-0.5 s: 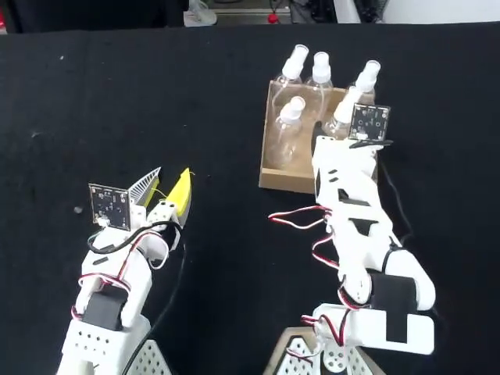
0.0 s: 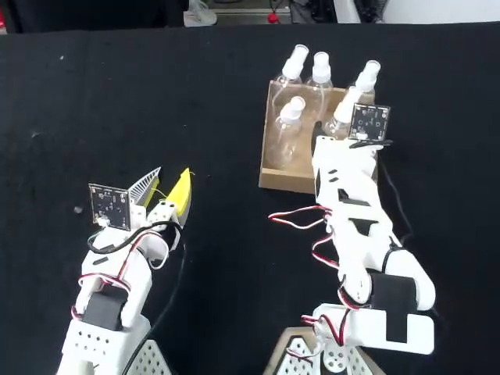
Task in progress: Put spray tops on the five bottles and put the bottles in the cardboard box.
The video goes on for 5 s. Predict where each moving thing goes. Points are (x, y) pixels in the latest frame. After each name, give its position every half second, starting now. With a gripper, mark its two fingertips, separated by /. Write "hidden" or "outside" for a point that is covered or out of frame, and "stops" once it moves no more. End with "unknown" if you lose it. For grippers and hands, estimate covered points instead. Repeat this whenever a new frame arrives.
left gripper: (160, 167)/(188, 168) (160, 167)/(188, 168) (160, 167)/(188, 168) (160, 167)/(188, 168) (160, 167)/(188, 168) (160, 167)/(188, 168) (158, 167)/(182, 167) (148, 165)/(155, 165) (143, 166)/(148, 167) (134, 182)/(138, 183) (116, 219)/(120, 219)
right gripper: (319, 122)/(348, 128) (316, 122)/(345, 128) (313, 122)/(342, 127) (314, 131)/(345, 135) (316, 132)/(348, 137) (318, 137)/(349, 141) (321, 142)/(348, 144) (325, 146)/(338, 147) (326, 174)/(335, 175) (330, 222)/(335, 222) (329, 231)/(333, 231)

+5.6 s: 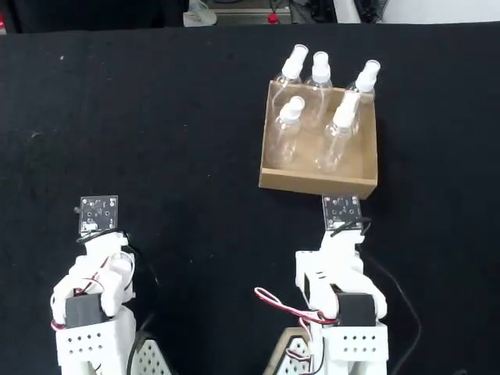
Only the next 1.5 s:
left gripper: (105, 231)/(109, 231) (126, 230)/(130, 230) (134, 232)/(138, 232) (138, 234)/(142, 234)

